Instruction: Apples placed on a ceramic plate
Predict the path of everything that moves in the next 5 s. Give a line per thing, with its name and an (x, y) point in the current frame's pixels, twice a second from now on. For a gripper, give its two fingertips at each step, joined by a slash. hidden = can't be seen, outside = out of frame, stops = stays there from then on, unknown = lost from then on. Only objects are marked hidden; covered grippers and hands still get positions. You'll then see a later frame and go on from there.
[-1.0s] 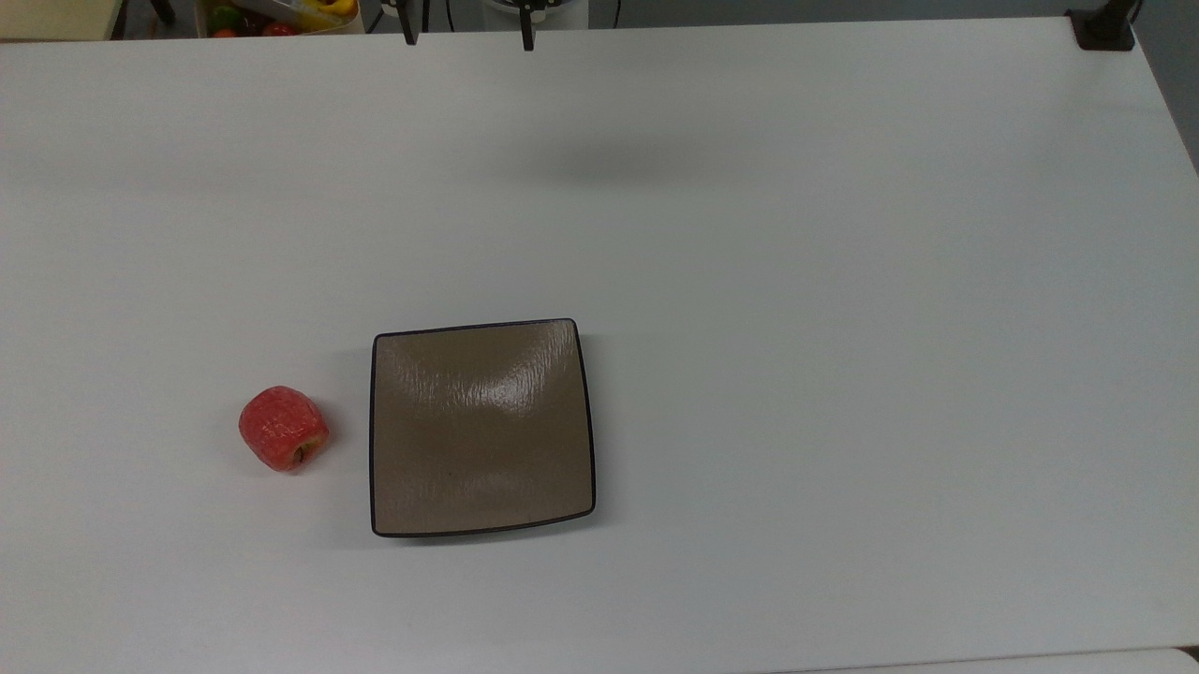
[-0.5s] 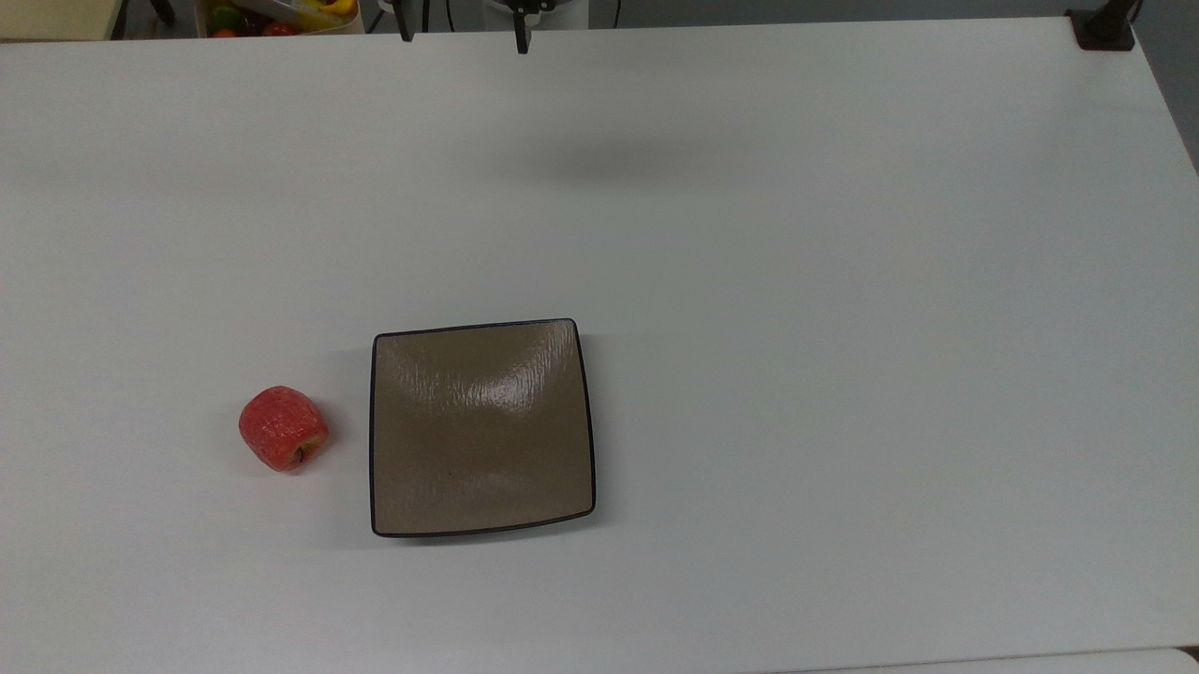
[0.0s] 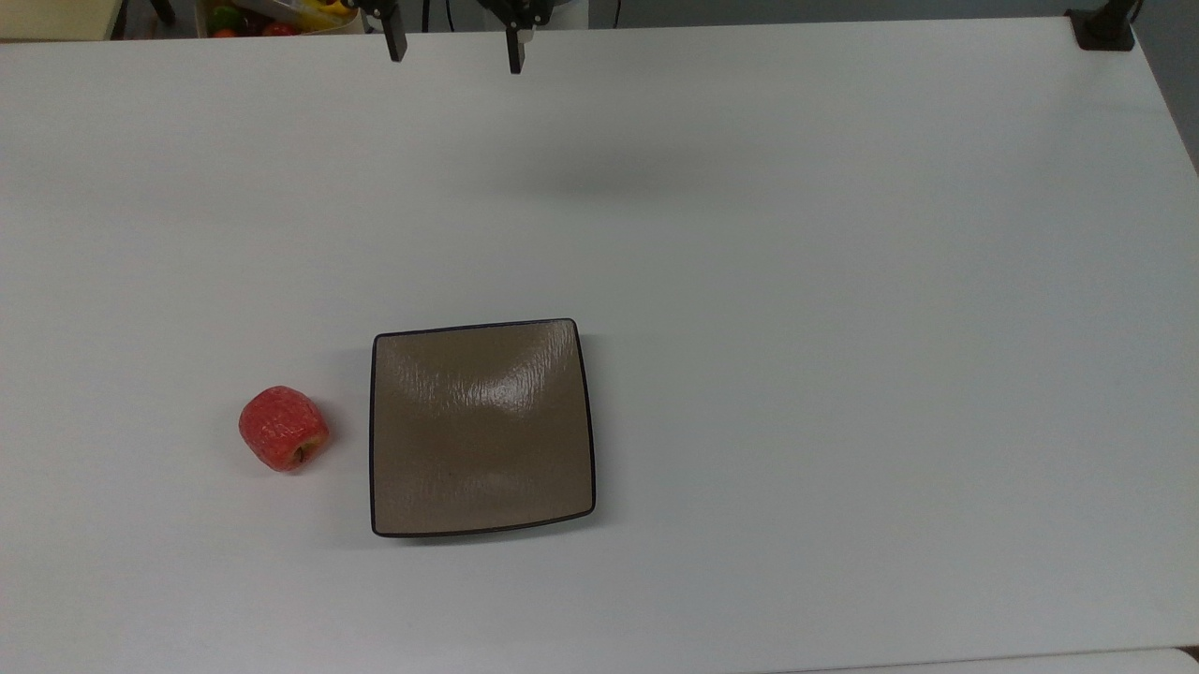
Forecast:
gripper: (404, 56)/(511, 67) (351, 174)/(460, 176) (290, 286)/(392, 275) (222, 343)/(320, 325) (216, 381)/(307, 359) (210, 403)/(295, 375) (216, 413)/(298, 383) (224, 425)/(305, 393) (249, 436)/(325, 403) (258, 438)/(313, 414) (235, 433)/(298, 412)

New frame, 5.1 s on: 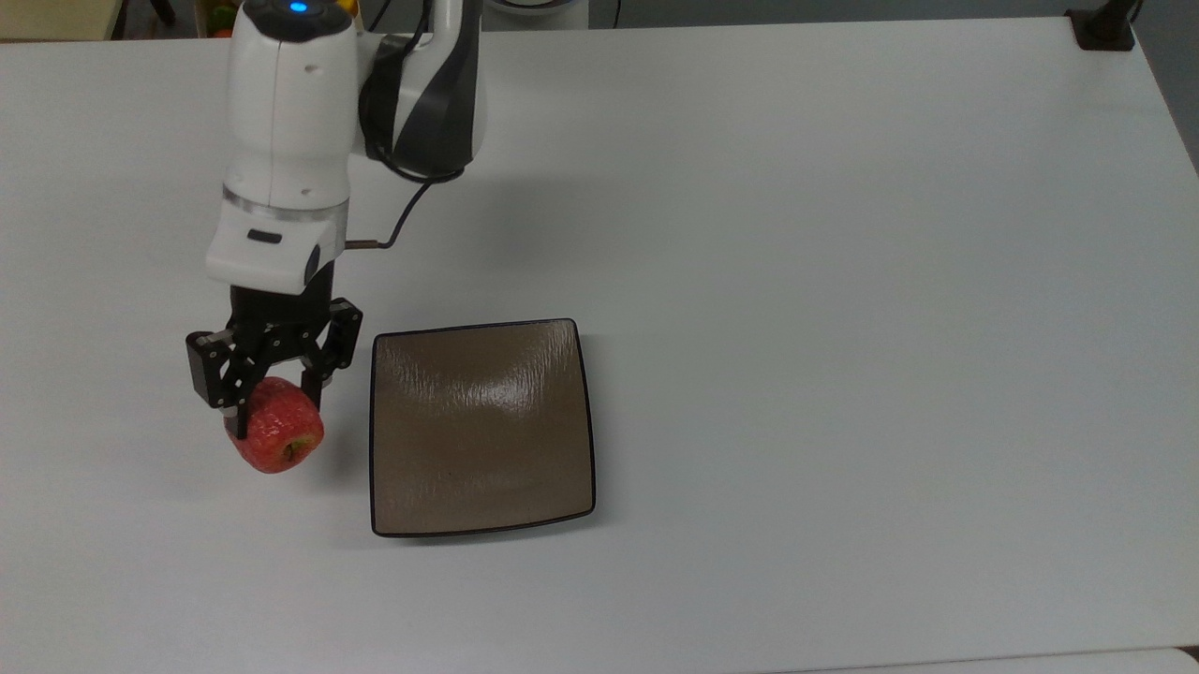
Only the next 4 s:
red apple: (273, 423) (367, 417) (441, 417) (486, 422) (494, 414) stops
gripper: (240, 430)/(304, 410) (353, 429)/(411, 403) (401, 427)/(454, 397) (397, 418)/(466, 374) (366, 316)/(452, 282) (366, 173)/(471, 167) (412, 66)/(514, 63) (429, 76)/(528, 73) (414, 89)/(514, 92)

